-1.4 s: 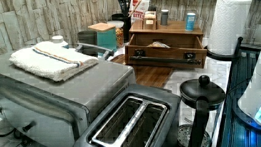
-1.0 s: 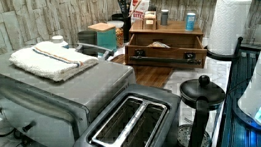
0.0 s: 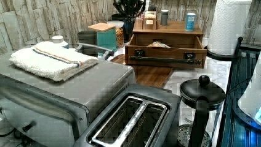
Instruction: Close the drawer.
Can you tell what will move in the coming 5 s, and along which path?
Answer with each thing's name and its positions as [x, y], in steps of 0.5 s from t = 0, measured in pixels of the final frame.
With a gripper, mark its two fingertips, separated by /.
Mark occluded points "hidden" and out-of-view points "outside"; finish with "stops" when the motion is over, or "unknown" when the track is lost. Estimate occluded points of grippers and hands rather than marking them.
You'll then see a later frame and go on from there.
wooden drawer with black handle: [166, 52] [166, 52] [166, 52] [166, 52] [166, 52] [166, 52] [166, 51] [166, 49] [165, 47] [165, 45] [165, 44]
black robot gripper: [129, 35]/[128, 33] [137, 48]/[136, 45] [144, 63]/[144, 61] [163, 76]/[162, 73] [171, 76]/[171, 73] [169, 71]/[169, 69] [163, 68]/[163, 66] [163, 65]/[163, 63] [163, 60]/[162, 58] [162, 56]/[162, 54] [162, 53]/[162, 51]

